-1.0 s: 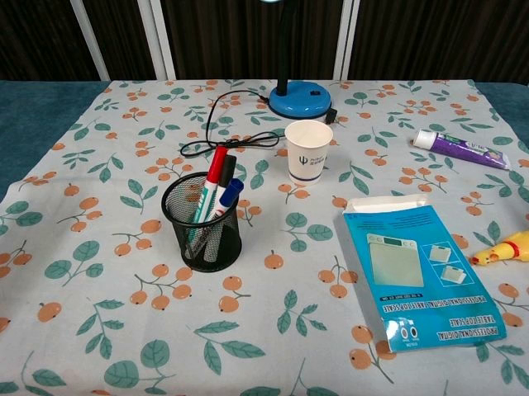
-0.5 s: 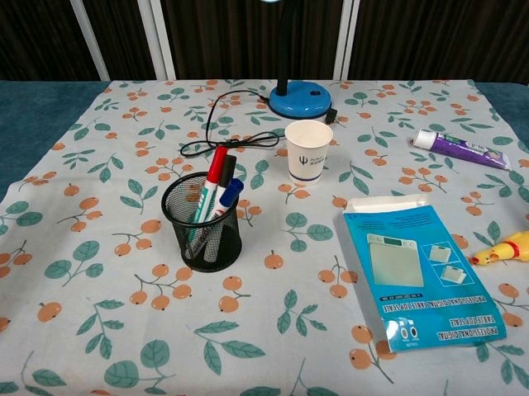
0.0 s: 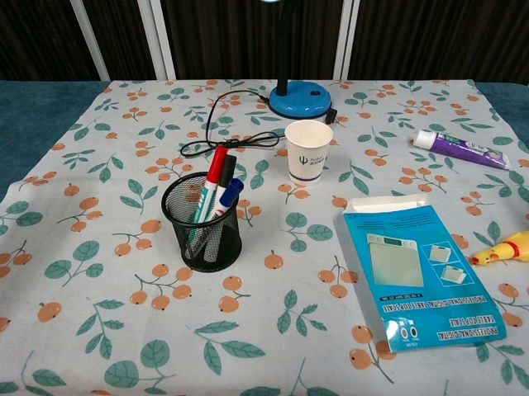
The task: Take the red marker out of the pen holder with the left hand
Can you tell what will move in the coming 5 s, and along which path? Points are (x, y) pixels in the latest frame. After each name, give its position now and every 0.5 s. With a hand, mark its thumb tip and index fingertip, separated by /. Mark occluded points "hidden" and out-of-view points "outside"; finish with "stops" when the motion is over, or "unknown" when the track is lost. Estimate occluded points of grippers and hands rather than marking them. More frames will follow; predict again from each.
red-capped marker: (204, 200) (204, 200) (204, 200) (204, 200) (204, 200) (204, 200) (204, 200) (206, 199) (209, 179) (168, 112) (92, 59)
left robot hand: outside outside (111, 130)/(147, 100) (178, 161)/(203, 134) (197, 174)/(216, 146) (203, 180)/(217, 156) (206, 182)/(217, 161) (211, 181)/(224, 164) (210, 160)/(221, 153) (160, 93)/(172, 84) (73, 34)/(87, 23)

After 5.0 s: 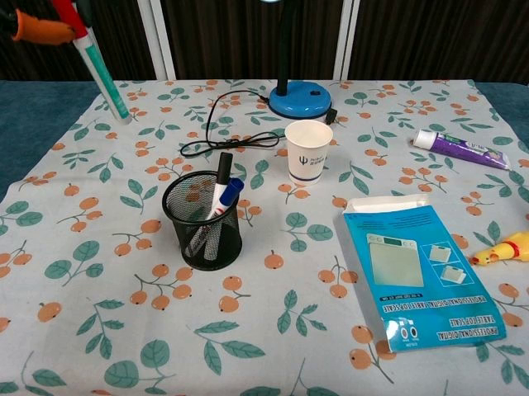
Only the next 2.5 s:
red-capped marker: (92, 59) (101, 139) (125, 158) (176, 187) (181, 200) (181, 200)
left robot hand: (73, 34)/(87, 23) (91, 125)/(102, 117) (120, 146)/(131, 139) (137, 150)/(164, 110) (122, 105)/(150, 26) outside

